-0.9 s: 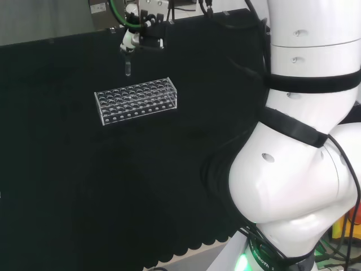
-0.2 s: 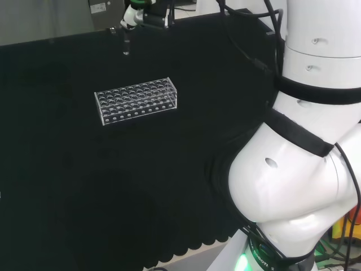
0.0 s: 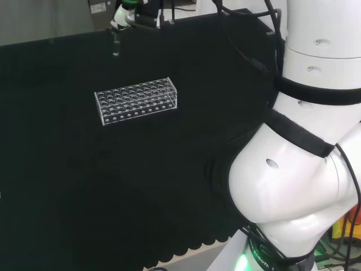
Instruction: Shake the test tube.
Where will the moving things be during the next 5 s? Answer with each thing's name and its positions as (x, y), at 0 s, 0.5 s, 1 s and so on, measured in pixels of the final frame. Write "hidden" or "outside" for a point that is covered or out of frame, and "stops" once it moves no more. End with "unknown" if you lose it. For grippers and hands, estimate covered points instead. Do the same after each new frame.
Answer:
clear test tube: (116, 42) (98, 38) (142, 37) (195, 30) (169, 34) (116, 40) (121, 39) (166, 35) (189, 34) (149, 41) (122, 44)
robot's hand: (123, 28) (105, 23) (147, 23) (200, 17) (174, 20) (121, 25) (124, 24) (174, 20) (198, 20) (160, 28) (116, 29)

